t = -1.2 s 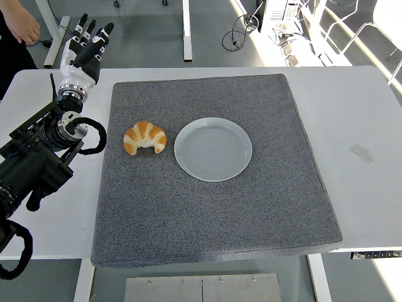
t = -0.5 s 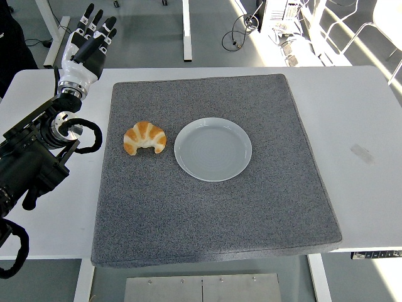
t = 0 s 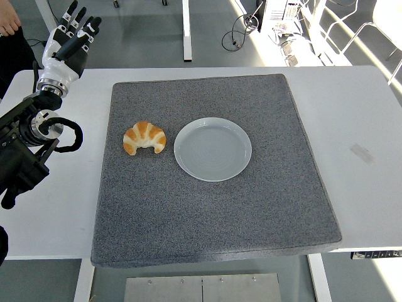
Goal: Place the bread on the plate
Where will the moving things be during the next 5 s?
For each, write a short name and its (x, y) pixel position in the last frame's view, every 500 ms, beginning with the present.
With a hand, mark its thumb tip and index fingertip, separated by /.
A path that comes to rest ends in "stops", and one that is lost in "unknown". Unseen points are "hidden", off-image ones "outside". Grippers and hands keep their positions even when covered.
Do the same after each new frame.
croissant: (145, 137) (145, 137) (145, 137) (145, 137) (145, 137) (145, 137) (145, 137) (145, 137) (145, 137) (144, 138) (145, 129)
white and black robot hand: (99, 18)/(76, 1) (109, 18)/(86, 0) (120, 25)/(96, 0) (138, 64)/(129, 18) (136, 110)/(142, 55) (124, 133)/(133, 82) (128, 141)/(135, 93) (135, 148)/(146, 102) (139, 151)/(152, 112) (140, 150)/(152, 121) (142, 138)/(152, 114)
human hand: (18, 24)/(17, 29) (21, 22)/(19, 27) (7, 28)/(7, 32) outside (9, 25)/(8, 30) outside (6, 28)/(4, 33) stops

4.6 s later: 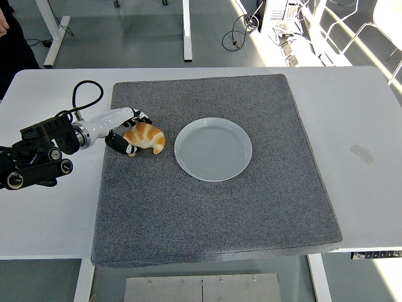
croissant: (144, 138) (146, 126) (171, 115) (196, 118) (210, 133) (209, 140) stops
white and black robot hand: (139, 150)/(151, 123) (143, 134)/(153, 111) (167, 124)/(179, 100) (192, 127)/(205, 103) (206, 141)/(220, 119) (205, 148)/(218, 126) (205, 151)/(219, 125) (206, 125)/(215, 81) (190, 84)/(180, 35) (155, 49)/(125, 16) (136, 36)/(105, 19)

